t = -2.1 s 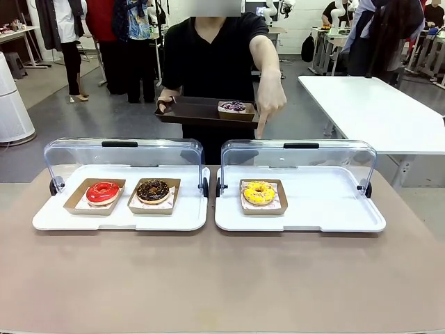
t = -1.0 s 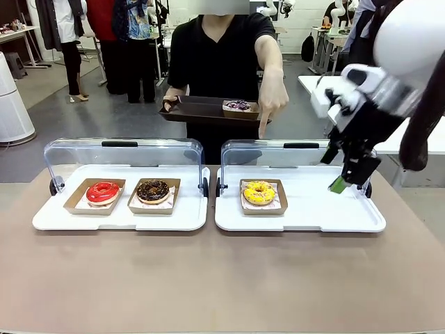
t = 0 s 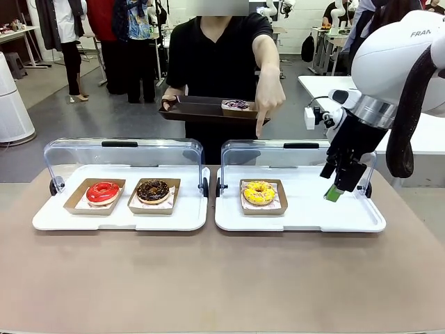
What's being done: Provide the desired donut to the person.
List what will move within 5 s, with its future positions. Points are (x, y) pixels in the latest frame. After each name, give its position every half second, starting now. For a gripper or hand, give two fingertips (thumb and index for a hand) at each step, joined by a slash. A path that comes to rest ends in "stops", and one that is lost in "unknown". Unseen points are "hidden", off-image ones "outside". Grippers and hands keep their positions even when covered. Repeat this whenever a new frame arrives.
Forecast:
robot's right gripper: (324, 178)/(329, 200) (323, 179)/(328, 200) (293, 192)/(294, 214) (277, 198)/(279, 221) (277, 196)/(278, 218) (277, 196)/(278, 218) (279, 197)/(281, 219) (274, 197)/(276, 218) (275, 198)/(276, 219) (275, 208)/(276, 216) (275, 213)/(275, 213)

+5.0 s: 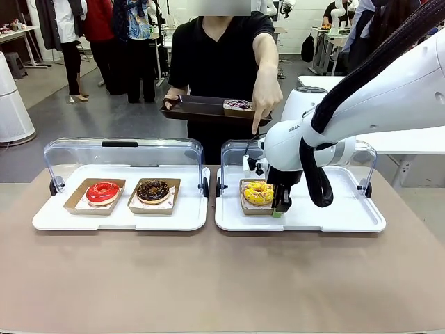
yellow donut in cardboard box: (263, 196) (263, 197) (261, 198) (257, 162) (252, 142) (247, 133) (242, 123) (241, 121) (228, 117) (205, 110) (185, 113)
dark brown serving tray: (216, 109) (213, 111) (214, 113) (215, 114) (215, 116) (215, 118) (215, 119) (214, 124) stops
purple-topped donut in cardboard box: (241, 109) (240, 110) (241, 113) (242, 113) (243, 114) (243, 114) (243, 115) (246, 120) stops
human hand on the left: (178, 97)/(169, 109) (175, 97)/(167, 109) (176, 100)/(168, 112) (176, 101)/(168, 113) (173, 103)/(165, 115) (167, 105)/(160, 119) (160, 108)/(154, 122) (156, 112)/(151, 127) stops
human hand on the right: (253, 110)/(254, 134) (266, 97)/(259, 110) (263, 106)/(266, 117) (265, 106)/(269, 118) (268, 106)/(272, 120) (271, 106)/(275, 122) (273, 106)/(279, 123) (273, 109)/(280, 128) stops
robot's right gripper: (275, 213)/(275, 213) (275, 214)/(275, 214) (272, 208)/(272, 208) (277, 178)/(277, 178) (262, 132)/(262, 133) (256, 130)/(256, 130) (256, 128)/(256, 128) (256, 128)/(256, 128) (256, 128)/(256, 128) (223, 112)/(223, 113) (197, 122)/(197, 122)

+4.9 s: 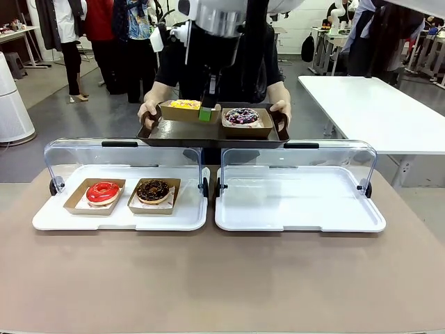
yellow donut in cardboard box: (190, 111) (180, 116) (187, 117) (188, 121) (188, 123) (187, 124) (185, 125) (182, 124) (179, 122) (185, 114) (211, 104)
dark brown serving tray: (213, 125) (213, 125) (212, 124) (212, 124) (211, 124) (209, 124) (207, 125) (204, 125) (201, 123) (205, 116) (230, 106)
purple-topped donut in cardboard box: (247, 122) (247, 122) (246, 122) (245, 122) (244, 122) (242, 122) (240, 123) (237, 122) (235, 120) (237, 113) (258, 102)
human hand on the left: (155, 113)/(149, 127) (154, 112)/(149, 127) (154, 112)/(149, 127) (154, 112)/(148, 127) (153, 112)/(148, 127) (151, 112)/(146, 127) (149, 114)/(143, 128) (146, 114)/(140, 128) (144, 112)/(138, 127) (150, 105)/(145, 119) (175, 97)/(172, 110)
human hand on the right: (271, 109)/(280, 129) (271, 109)/(280, 129) (270, 109)/(279, 129) (269, 109)/(278, 128) (269, 109)/(277, 128) (267, 109)/(275, 128) (264, 110)/(273, 129) (263, 109)/(270, 128) (261, 106)/(268, 125) (263, 100)/(270, 118) (279, 91)/(286, 107)
robot's right gripper: (202, 120)/(202, 120) (192, 124)/(192, 125) (198, 123)/(198, 123) (199, 128)/(199, 129) (200, 126)/(199, 135) (199, 119)/(199, 137) (200, 117)/(199, 137) (235, 97)/(239, 115) (340, 63)/(352, 84) (371, 102)/(383, 125) (372, 103)/(383, 127)

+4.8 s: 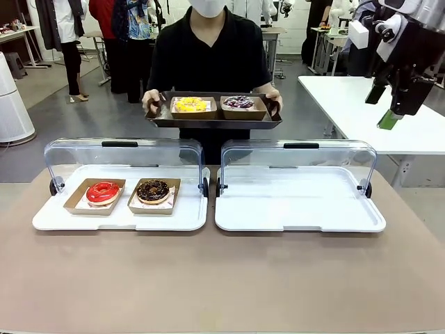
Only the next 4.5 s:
yellow donut in cardboard box: (193, 108) (237, 98) (290, 97) (323, 97) (357, 96) (373, 106) (388, 116) (396, 121) stops
dark brown serving tray: (213, 110) (254, 100) (299, 97) (324, 96) (349, 95) (364, 105) (378, 114) (386, 119) stops
purple-topped donut in cardboard box: (243, 107) (280, 95) (315, 90) (330, 88) (346, 86) (358, 96) (371, 104) (378, 109) stops
human hand on the left: (158, 99)/(154, 112) (200, 93)/(199, 106) (253, 97)/(260, 109) (302, 100)/(308, 110) (351, 104)/(355, 110) (375, 117)/(379, 124) (395, 127)/(401, 134) (404, 131)/(411, 139) (403, 132)/(409, 142) (402, 133)/(408, 142)
human hand on the right: (267, 95)/(273, 113) (297, 85)/(305, 99) (311, 79)/(319, 86) (317, 78)/(325, 82) (324, 77)/(332, 78) (335, 87)/(344, 87) (347, 95)/(356, 95) (354, 101)/(363, 101) stops
robot's right gripper: (371, 105)/(383, 128) (372, 103)/(384, 126) (372, 103)/(384, 126) (372, 103)/(384, 126) (395, 87)/(408, 103) (440, 86)/outside outside stops

